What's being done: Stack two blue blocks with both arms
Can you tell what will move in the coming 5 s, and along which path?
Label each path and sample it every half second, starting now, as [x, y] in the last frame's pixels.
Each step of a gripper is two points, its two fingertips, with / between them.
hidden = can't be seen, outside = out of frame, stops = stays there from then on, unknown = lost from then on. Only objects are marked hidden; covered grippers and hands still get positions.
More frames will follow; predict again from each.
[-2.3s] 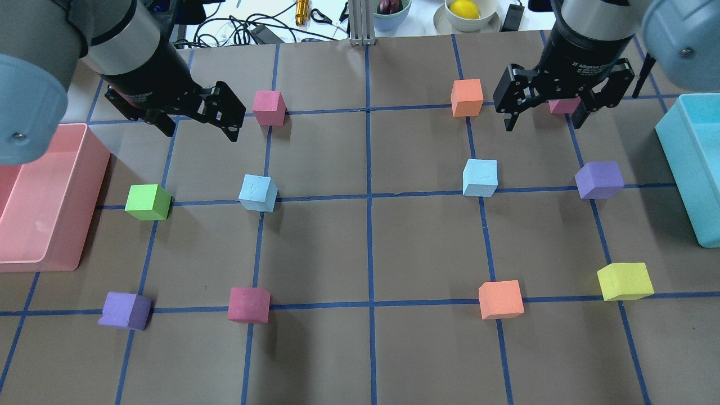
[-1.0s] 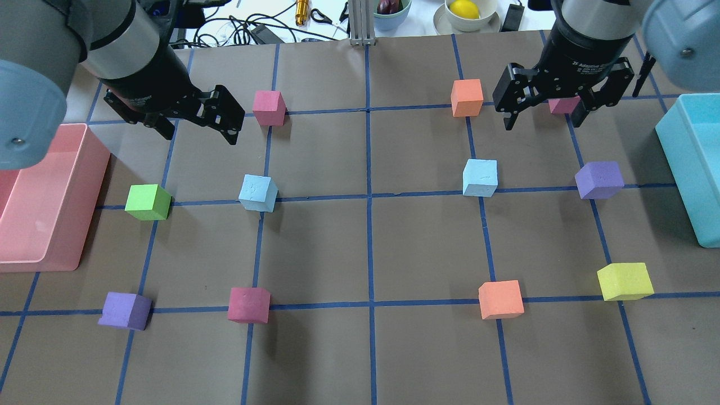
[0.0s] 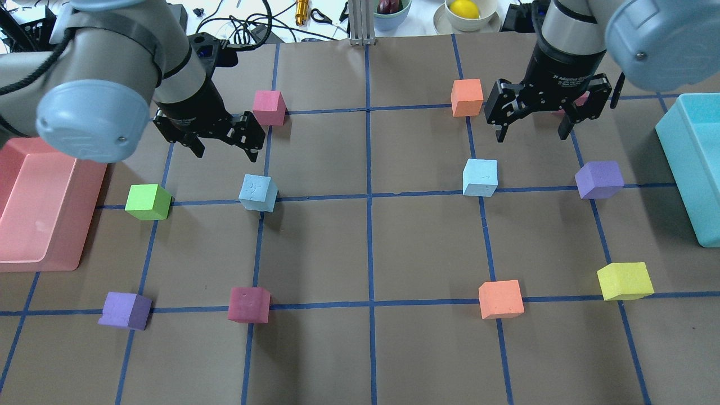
light blue block: [259, 192] [259, 192] [259, 192] [259, 192] [259, 192] [259, 192] [259, 192] [259, 190] [258, 185] [257, 179] [257, 177]
light blue block: [480, 178] [480, 178] [480, 178] [480, 178] [480, 178] [478, 176] [425, 204] [368, 248] [366, 258] [367, 264] [369, 267]
robot's left gripper: [213, 159]/[258, 162] [229, 180]/[269, 184] [234, 189]/[273, 193] [237, 191]/[275, 194] [239, 193]/[275, 196] [242, 193]/[274, 196] [247, 193]/[269, 195] [248, 191]/[267, 193] [246, 184]/[265, 186] [247, 178]/[267, 180] [245, 174]/[266, 177]
robot's right gripper: [496, 138]/[549, 136] [479, 143]/[524, 146] [470, 155]/[511, 159] [465, 171]/[505, 173] [466, 173]/[500, 175] [461, 172]/[486, 174] [394, 211]/[420, 210] [353, 248]/[379, 246] [355, 261]/[379, 260] [357, 261]/[381, 260] [359, 264]/[384, 264]

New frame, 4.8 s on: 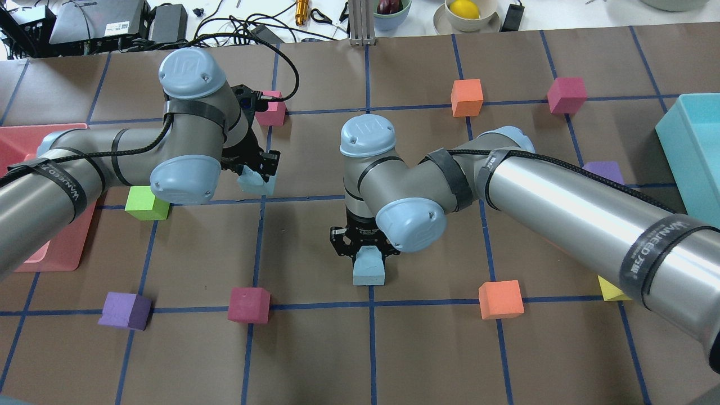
light blue block: [257, 178] [257, 175] [282, 183] [317, 200] [355, 230] [364, 247] [364, 256] [365, 257] stops
robot's left gripper: [246, 176]/[267, 178] [246, 173]/[267, 175] [256, 178]/[278, 179] [310, 201]/[333, 201] [349, 230]/[372, 231] [350, 250]/[373, 251] [350, 256]/[374, 256] [352, 254]/[376, 254] [354, 255]/[378, 255] [350, 259]/[388, 259] [332, 229]/[380, 226]
robot's right gripper: [358, 263]/[383, 262] [353, 257]/[393, 257] [384, 213]/[431, 216] [487, 159]/[541, 160] [538, 136]/[602, 137] [532, 139]/[597, 138] [529, 139]/[594, 136] [523, 138]/[586, 136] stops

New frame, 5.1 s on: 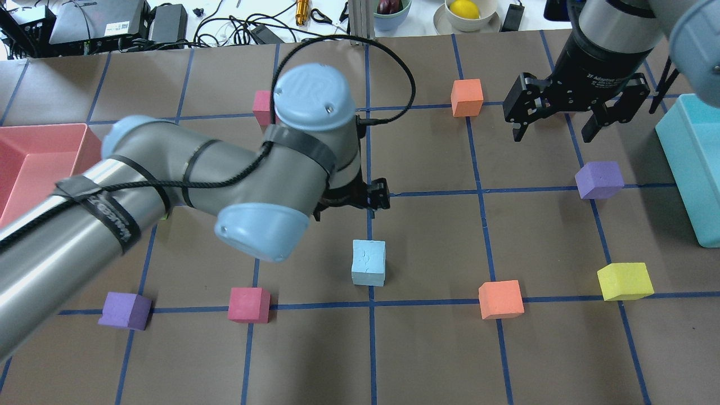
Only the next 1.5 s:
robot's left gripper: [322, 218]/[371, 215] [220, 154]/[276, 155] [174, 138]/[234, 139] [149, 131]/[209, 132]

